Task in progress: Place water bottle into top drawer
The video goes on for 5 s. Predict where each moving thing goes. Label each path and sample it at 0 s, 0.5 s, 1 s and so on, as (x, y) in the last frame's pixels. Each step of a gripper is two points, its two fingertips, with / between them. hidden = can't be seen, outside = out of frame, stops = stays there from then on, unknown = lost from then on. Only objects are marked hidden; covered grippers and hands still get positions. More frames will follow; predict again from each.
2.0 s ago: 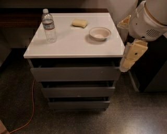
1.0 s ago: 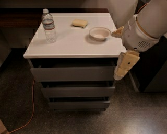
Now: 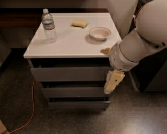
grey drawer: (75, 71) (75, 71) (75, 71) (75, 71) (75, 71) (75, 71) (75, 71) (75, 71) (75, 71) (76, 72) (76, 74)
robot gripper: (101, 51)/(106, 92) (96, 59)/(103, 96) (93, 62)/(101, 96) (91, 63)/(99, 96) (89, 64)/(97, 95) (88, 64)/(96, 93) (88, 63)/(94, 91) (87, 63)/(93, 89) (87, 62)/(92, 87) (87, 66)/(90, 82) (88, 71)/(90, 83)

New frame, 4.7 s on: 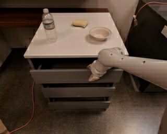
grey drawer: (76, 72) (76, 76) (76, 78) (76, 79) (76, 80) stops
robot gripper: (88, 67)/(89, 80) (88, 74)/(90, 85) (89, 77)/(90, 88) (89, 80)/(90, 90) (89, 82)/(89, 92) (87, 83)/(88, 93) (84, 76)/(87, 97) (80, 69)/(86, 97) (81, 71)/(83, 84) (81, 75)/(82, 79) (81, 78)/(82, 79)

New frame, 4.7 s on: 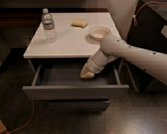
grey drawer: (75, 82) (75, 82) (75, 82) (75, 82) (75, 84) (75, 86) (75, 90) (75, 92) stops
robot gripper: (81, 76)/(81, 77) (82, 79)/(82, 80) (82, 81)/(83, 83) (83, 84)/(83, 86) (82, 87)/(83, 89) (82, 90)/(83, 92) (81, 97)/(81, 99) (79, 101)/(80, 103) (76, 100)/(78, 102) (72, 94)/(74, 97) (68, 87)/(69, 90)

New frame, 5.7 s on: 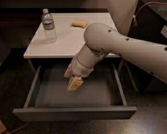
robot gripper: (65, 76)/(69, 91) (65, 61)/(70, 96) (64, 52)/(64, 86) (66, 42)/(59, 73) (67, 32)/(54, 59) (62, 29)/(50, 57) (58, 26)/(47, 54) (54, 22)/(44, 48) (52, 18)/(42, 40) (51, 16)/(41, 36) (49, 15)/(39, 32)

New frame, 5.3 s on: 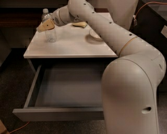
clear plastic water bottle: (49, 27) (47, 27) (47, 29) (45, 32) (44, 38) (44, 39) (45, 41) (47, 46) (54, 55) (64, 63) (72, 71)
robot gripper: (47, 15)/(37, 30) (44, 19)/(39, 27) (43, 21)/(39, 27) (41, 24)/(38, 31) (40, 30)/(35, 37) (40, 31)/(36, 38) (40, 33)/(36, 41) (42, 38)/(37, 46) (49, 48)/(44, 56) (58, 57)/(54, 65) (66, 65)/(63, 72)

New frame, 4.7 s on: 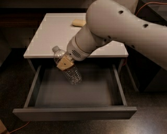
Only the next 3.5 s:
clear plastic water bottle: (67, 66) (72, 72) (73, 75) (78, 82) (82, 88) (86, 90) (88, 92) (89, 92)
robot gripper: (61, 60)/(58, 68) (66, 66)/(63, 73) (67, 68)/(64, 76) (71, 76)/(69, 83) (75, 82)/(73, 90) (78, 85)/(77, 92) (81, 87)/(80, 94) (81, 88)/(80, 95)

